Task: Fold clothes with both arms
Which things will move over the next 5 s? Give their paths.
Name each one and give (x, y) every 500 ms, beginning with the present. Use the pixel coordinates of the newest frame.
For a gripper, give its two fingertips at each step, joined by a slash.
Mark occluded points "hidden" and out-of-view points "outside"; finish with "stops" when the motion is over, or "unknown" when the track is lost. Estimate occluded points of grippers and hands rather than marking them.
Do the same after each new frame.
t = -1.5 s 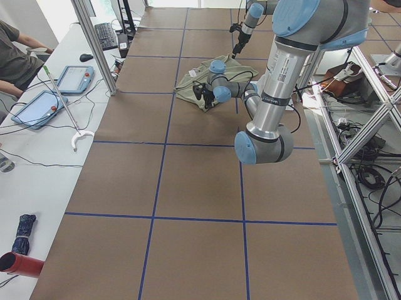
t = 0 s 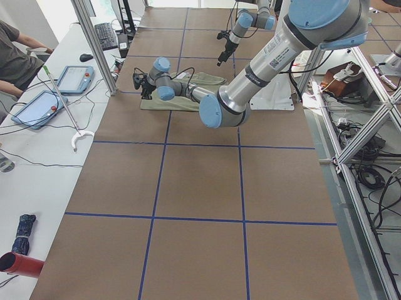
robot's left gripper: (143, 97)/(143, 96) (154, 97)/(152, 88) (156, 97)/(155, 88) stops
robot's right gripper: (218, 67)/(224, 63) (220, 76)/(224, 70) (226, 78)/(226, 71) (225, 78)/(223, 72) (225, 80)/(223, 75) (225, 82)/(224, 78) (225, 80)/(225, 80) (224, 76)/(224, 76) (226, 73)/(226, 73) (229, 74)/(228, 72) (228, 76)/(227, 68)

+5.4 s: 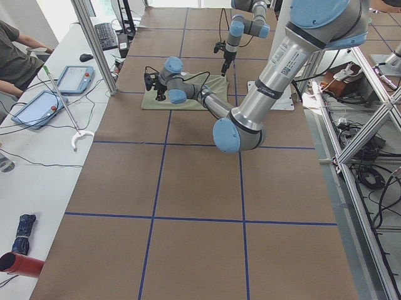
robot's left gripper: (157, 100)/(155, 90) (157, 102)/(156, 92) (157, 101)/(155, 92) (157, 100)/(156, 91) (157, 100)/(156, 91) (158, 100)/(156, 91) (172, 99)/(168, 90) (208, 100)/(203, 92) (232, 107)/(226, 101) (235, 108)/(230, 103) (231, 108)/(226, 103)
robot's right gripper: (223, 77)/(227, 69) (221, 78)/(228, 73) (217, 81)/(224, 76) (218, 82)/(224, 78) (220, 82)/(224, 79) (221, 80)/(222, 80) (222, 77)/(222, 76) stops

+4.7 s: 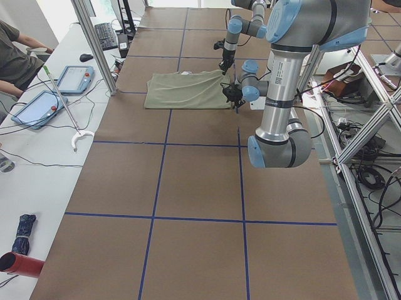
olive green shirt: (188, 91) (188, 91) (189, 91) (194, 90) (199, 90) (200, 90) (199, 91) (195, 91) (191, 92) stops
robot's left gripper: (233, 108)/(227, 102) (231, 109)/(226, 103) (232, 108)/(228, 103) (229, 105)/(229, 105) (239, 94)/(239, 94) (248, 82)/(248, 82) (223, 73)/(222, 73) (190, 83)/(190, 83) (178, 94)/(178, 93) (165, 102)/(163, 97) (164, 105)/(162, 99)
robot's right gripper: (224, 75)/(225, 75) (224, 75)/(225, 75) (224, 75)/(225, 75) (224, 75)/(225, 75) (229, 75)/(229, 75) (238, 67)/(239, 66) (220, 62)/(220, 62) (197, 66)/(198, 66) (185, 73)/(186, 73) (172, 73)/(176, 70) (167, 56)/(173, 52)

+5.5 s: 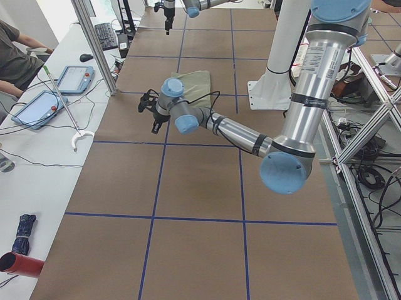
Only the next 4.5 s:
robot's left gripper: (154, 133)/(157, 126) (138, 168)/(145, 160) (133, 199)/(145, 183) (142, 213)/(154, 191) (152, 215)/(160, 193) (161, 209)/(169, 187) (167, 214)/(175, 193) (172, 217)/(179, 196) (174, 210)/(181, 189) (170, 206)/(178, 185)
robot's right gripper: (169, 35)/(172, 30) (176, 18)/(176, 12) (184, 12)/(183, 7) (186, 11)/(185, 5) (187, 10)/(186, 4) (187, 10)/(186, 4) (187, 10)/(187, 4) (189, 11)/(189, 5) stops

